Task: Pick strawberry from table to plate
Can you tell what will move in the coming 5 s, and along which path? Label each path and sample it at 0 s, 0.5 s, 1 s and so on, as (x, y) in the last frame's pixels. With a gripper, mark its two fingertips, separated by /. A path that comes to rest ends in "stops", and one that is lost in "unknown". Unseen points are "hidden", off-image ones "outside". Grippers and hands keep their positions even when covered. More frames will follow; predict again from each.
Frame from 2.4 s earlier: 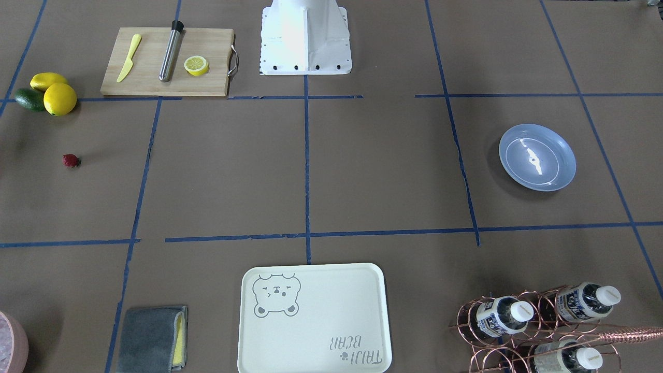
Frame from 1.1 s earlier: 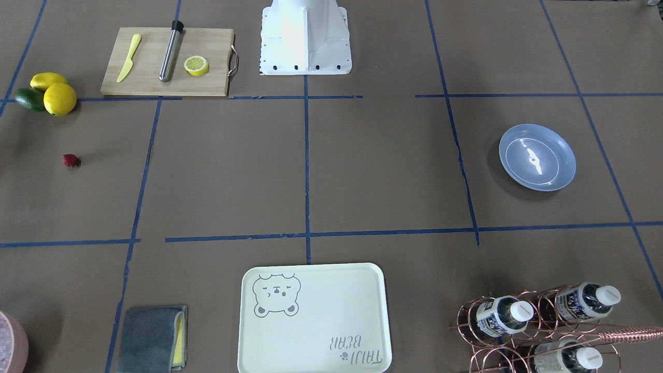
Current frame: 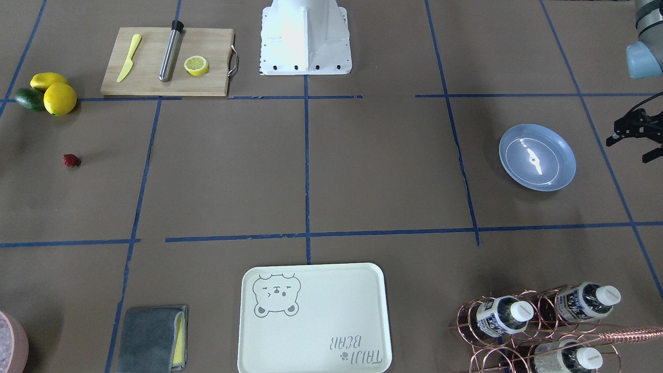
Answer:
blue plate: (538, 157) (538, 157) (538, 157) (538, 157) (535, 158) (528, 161) (494, 159) (419, 149) (345, 140) (325, 145) (312, 153)
robot's left gripper: (642, 159)/(608, 143) (602, 169)/(570, 158) (595, 177)/(563, 167) (589, 177)/(559, 168) (583, 177)/(556, 169) (568, 174)/(559, 172) (545, 166)/(542, 165) (494, 151)/(493, 151) (387, 142)/(385, 141) (338, 150)/(336, 150) (338, 154)/(337, 154)

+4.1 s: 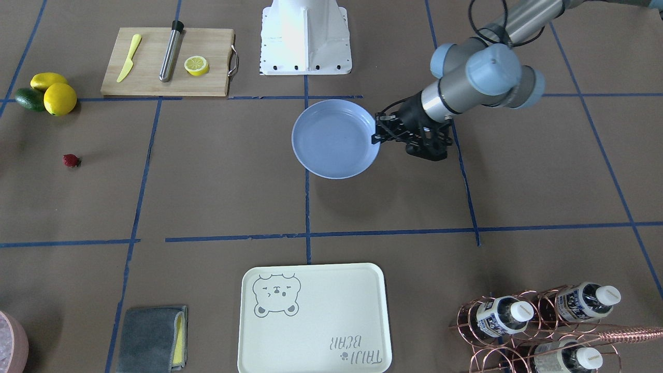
blue plate: (336, 139) (323, 146) (310, 154) (304, 158) stops
robot's left gripper: (374, 142)/(372, 141) (337, 151)/(335, 151) (339, 155)/(337, 154) (340, 156)/(339, 155) (342, 156)/(336, 155) (347, 154)/(328, 150) stops
robot's right gripper: outside outside outside outside outside (8, 131)/outside (57, 146)/(19, 155) (78, 150)/(42, 155) (85, 154)/(51, 158) (88, 158)/(57, 161) (85, 161)/(62, 163)

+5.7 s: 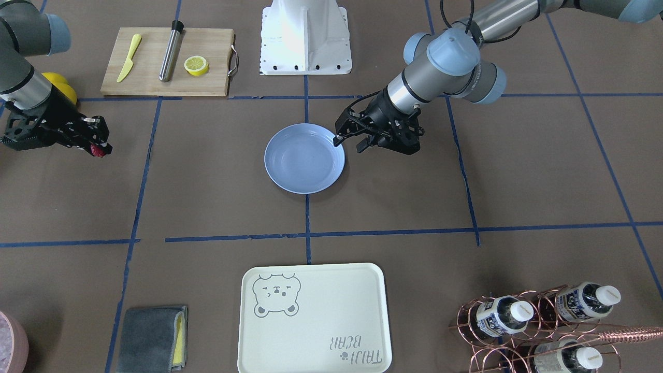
red strawberry: (97, 149) (190, 143) (243, 143) (271, 149) (299, 154) stops
robot's left gripper: (356, 151)/(334, 145) (381, 156)/(359, 149) (404, 160)/(383, 152) (420, 157)/(399, 149) (420, 157)/(398, 149) (420, 157)/(398, 149) (420, 157)/(398, 149) (420, 157)/(398, 149) (420, 157)/(398, 149) (419, 157)/(397, 149) (429, 161)/(407, 153)
robot's right gripper: (109, 152)/(97, 154) (195, 150)/(183, 151) (284, 136)/(272, 134) (312, 151)/(300, 149) (310, 159)/(299, 156) (312, 160)/(301, 157) (310, 163)/(298, 159) (311, 163)/(297, 160) (321, 160)/(290, 153) (291, 141)/(258, 135) (201, 140)/(164, 137)

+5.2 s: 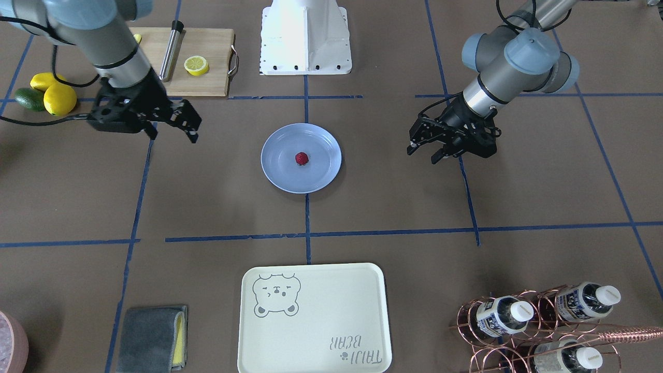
robot's left gripper: (446, 163)/(423, 154) (543, 164)/(518, 153) (652, 152)/(617, 138) outside outside outside outside outside outside outside outside
robot's right gripper: (161, 145)/(122, 143) (44, 142)/outside outside outside outside outside stops

